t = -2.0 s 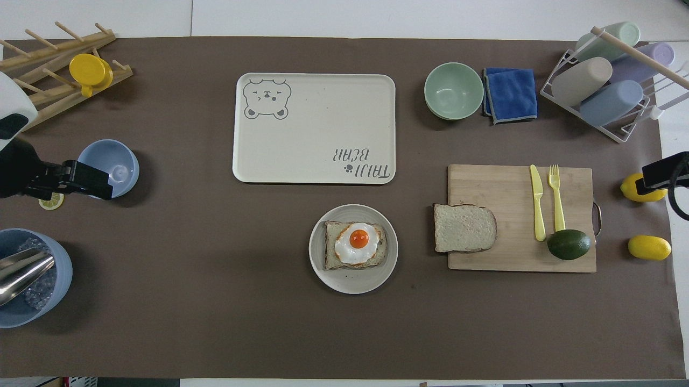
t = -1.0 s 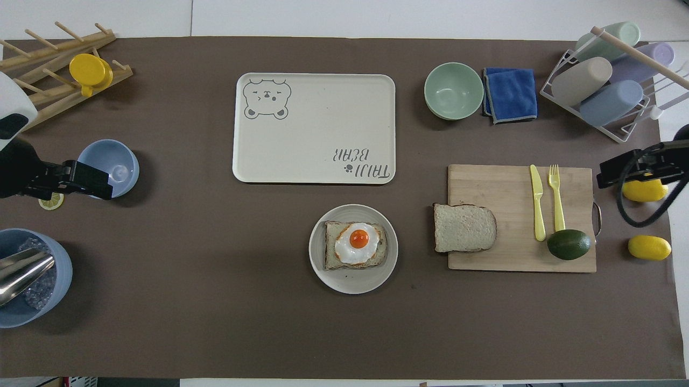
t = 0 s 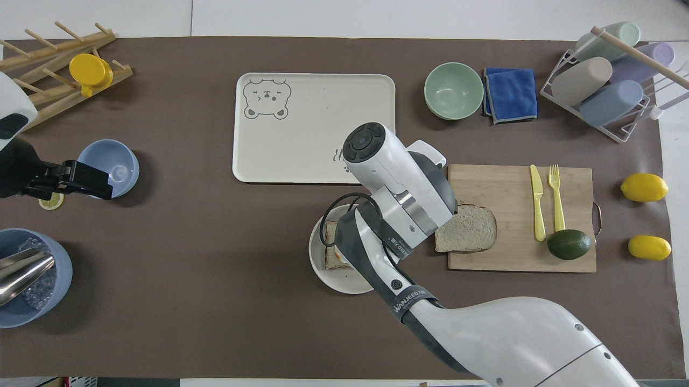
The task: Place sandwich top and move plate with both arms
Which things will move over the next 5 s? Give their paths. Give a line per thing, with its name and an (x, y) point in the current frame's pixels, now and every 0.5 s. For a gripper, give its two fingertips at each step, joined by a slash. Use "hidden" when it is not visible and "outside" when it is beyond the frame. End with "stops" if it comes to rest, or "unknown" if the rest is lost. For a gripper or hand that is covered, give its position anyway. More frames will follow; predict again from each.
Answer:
plain bread slice: (464, 228) (464, 228) (467, 228) (422, 224) (377, 240) (361, 234) stops
robot's left gripper: (105, 191)/(48, 193) (105, 191)/(48, 193) (105, 191)/(48, 193) (105, 191)/(48, 193) (105, 191)/(47, 193) (98, 190)/(41, 193) (98, 191)/(41, 193) (103, 194)/(46, 196) (202, 208)/(150, 211) (279, 225)/(235, 228) (303, 231)/(266, 235)
robot's right gripper: (443, 215)/(404, 217) (459, 228)/(422, 233) (457, 235)/(438, 238) (426, 231)/(419, 233) (365, 253)/(361, 254) (344, 247)/(340, 248) (351, 238)/(322, 244) (513, 188)/(457, 184) (680, 194)/(617, 184) (672, 193)/(609, 184) (681, 204)/(618, 197)

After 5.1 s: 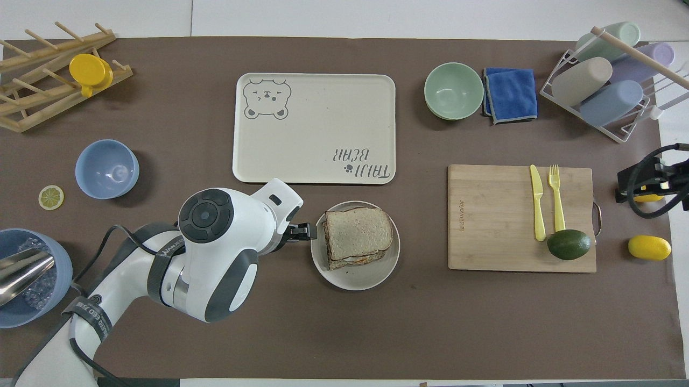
plain bread slice: (358, 232) (358, 232) (358, 232) (358, 232) (358, 231) (344, 214) (319, 176) (309, 134) (305, 103) stops
round white plate: (355, 245) (355, 245) (355, 245) (355, 245) (355, 244) (341, 229) (319, 194) (309, 151) (306, 119) stops
bread slice with fried egg: (356, 243) (356, 243) (356, 243) (356, 243) (356, 242) (342, 227) (320, 192) (310, 150) (307, 117) stops
robot's left gripper: (307, 232)/(270, 236) (321, 239)/(291, 241) (319, 241)/(299, 242) (321, 243)/(307, 243) (316, 242)/(314, 242) (300, 228)/(299, 229) (269, 193)/(267, 193) (263, 148)/(262, 148) (264, 119)/(262, 119) (265, 120)/(264, 120) (273, 119)/(267, 119)
robot's right gripper: (682, 203)/(619, 196) outside/(628, 191) outside/(629, 191) outside/(629, 187) outside/(639, 185) stops

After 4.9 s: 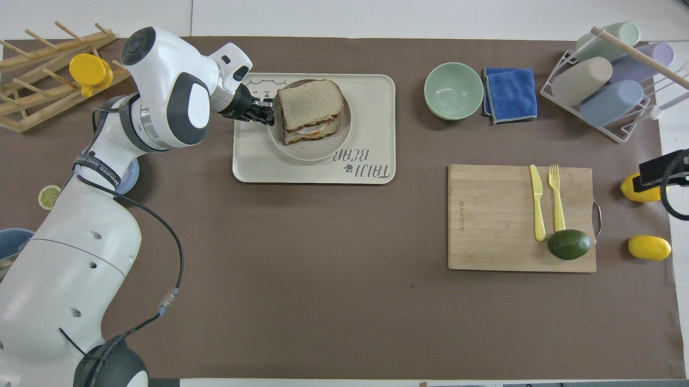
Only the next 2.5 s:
robot's left gripper: (271, 118)/(268, 119) (269, 119)/(241, 123) (220, 102)/(186, 108) (122, 117)/(76, 125) (75, 155)/(10, 166) (104, 204)/(41, 211)

